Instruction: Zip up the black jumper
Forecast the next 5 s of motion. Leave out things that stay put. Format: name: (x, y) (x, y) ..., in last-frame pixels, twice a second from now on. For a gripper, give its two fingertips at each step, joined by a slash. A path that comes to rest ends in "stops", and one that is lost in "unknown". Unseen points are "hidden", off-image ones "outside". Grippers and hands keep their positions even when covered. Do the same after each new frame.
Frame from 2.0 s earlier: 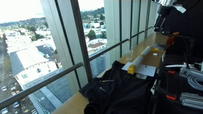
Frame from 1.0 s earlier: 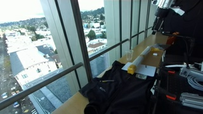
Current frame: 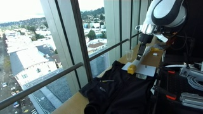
robot gripper: (138, 60)/(140, 59) (133, 68)/(135, 67) (130, 75)/(131, 73) (129, 79)/(130, 76) (129, 79)/(130, 76) (128, 79)/(130, 77) (128, 79)/(129, 77) (128, 79)/(129, 78) (128, 79)/(129, 78) (127, 79)/(128, 78) (126, 79)/(127, 78)

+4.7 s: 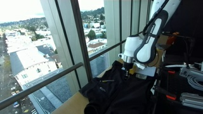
small zipper pull: (126, 79) (127, 78) (128, 78) (128, 78) (128, 78) (127, 78) (126, 79) (125, 81) (125, 83) (125, 84) (125, 86)
robot gripper: (126, 79)/(127, 79) (126, 79)/(127, 77) (128, 79)/(128, 76) (128, 79)/(129, 77) (128, 79)/(128, 77) (126, 78)/(127, 77) (125, 79)/(126, 79) (124, 81)/(126, 81) (124, 83)/(125, 82) (124, 84)/(126, 84) (124, 86)/(125, 85)

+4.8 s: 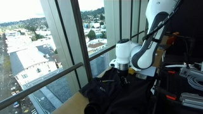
small zipper pull: (125, 85) (124, 87) (123, 88) (122, 89) (122, 92) (120, 93) (120, 96) (119, 98) (118, 101) (117, 104) (115, 106)
robot gripper: (124, 85)/(126, 85) (124, 87)/(125, 86) (123, 88)/(124, 88) (121, 89)/(122, 88) (122, 92)/(123, 91) (120, 93)/(121, 92) (119, 96)/(120, 95) (118, 98)/(120, 98) (117, 101)/(119, 100) (116, 104)/(117, 103) (114, 106)/(116, 106)

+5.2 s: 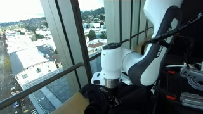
small zipper pull: (115, 107) (112, 113) hidden hidden hidden hidden hidden hidden hidden hidden hidden
robot gripper: (114, 107)/(115, 107) (110, 113)/(112, 113) (106, 113)/(108, 113) outside outside outside outside (103, 111)/(115, 105) (108, 97)/(120, 93) (115, 76)/(126, 74) (122, 55)/(133, 56)

